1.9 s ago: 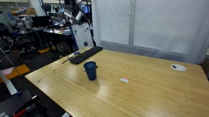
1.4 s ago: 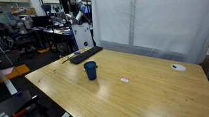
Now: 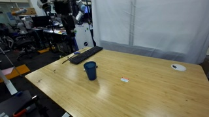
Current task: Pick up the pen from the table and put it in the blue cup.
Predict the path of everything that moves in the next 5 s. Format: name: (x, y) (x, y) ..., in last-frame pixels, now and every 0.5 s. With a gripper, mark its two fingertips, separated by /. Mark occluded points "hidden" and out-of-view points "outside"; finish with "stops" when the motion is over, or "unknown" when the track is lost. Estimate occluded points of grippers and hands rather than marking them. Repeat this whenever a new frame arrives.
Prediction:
gripper: (74, 36)/(69, 34) (74, 41)/(69, 39) (76, 48)/(73, 44) (77, 54)/(76, 50) (81, 59)/(79, 55) (86, 64)/(84, 59) (86, 65)/(85, 61) (87, 67)/(85, 62) (90, 68)/(88, 64) (92, 68)/(90, 64) (94, 69)/(92, 64)

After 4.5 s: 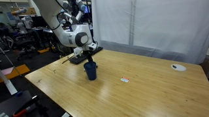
white marker pen with black cap: (91, 68) (91, 68) (91, 68) (91, 69) (91, 69) (91, 68) (89, 65) (88, 61) (86, 58) (88, 56) (89, 56)
gripper: (93, 68)/(90, 64) (94, 69)/(92, 64) (96, 70)/(93, 65) (96, 70)/(94, 65) (96, 69)/(95, 66) (95, 68)/(95, 67) (93, 66)/(93, 65) (94, 61)/(94, 61) (92, 57)/(92, 56) (94, 54)/(94, 54) (96, 51)/(96, 50)

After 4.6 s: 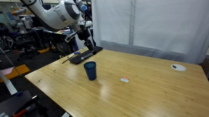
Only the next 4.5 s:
white marker pen with black cap: (89, 56) (89, 57) (90, 58) (90, 59) (91, 61) (91, 62) (91, 65) (90, 72) stops
gripper: (95, 54)/(94, 53) (96, 51)/(96, 50) (96, 55)/(96, 54) (94, 56)/(95, 54) (93, 56)/(94, 55) (94, 58)/(95, 57) (94, 61)/(94, 59) (92, 62)/(93, 57) (92, 62)/(93, 56) (89, 58)/(91, 53)

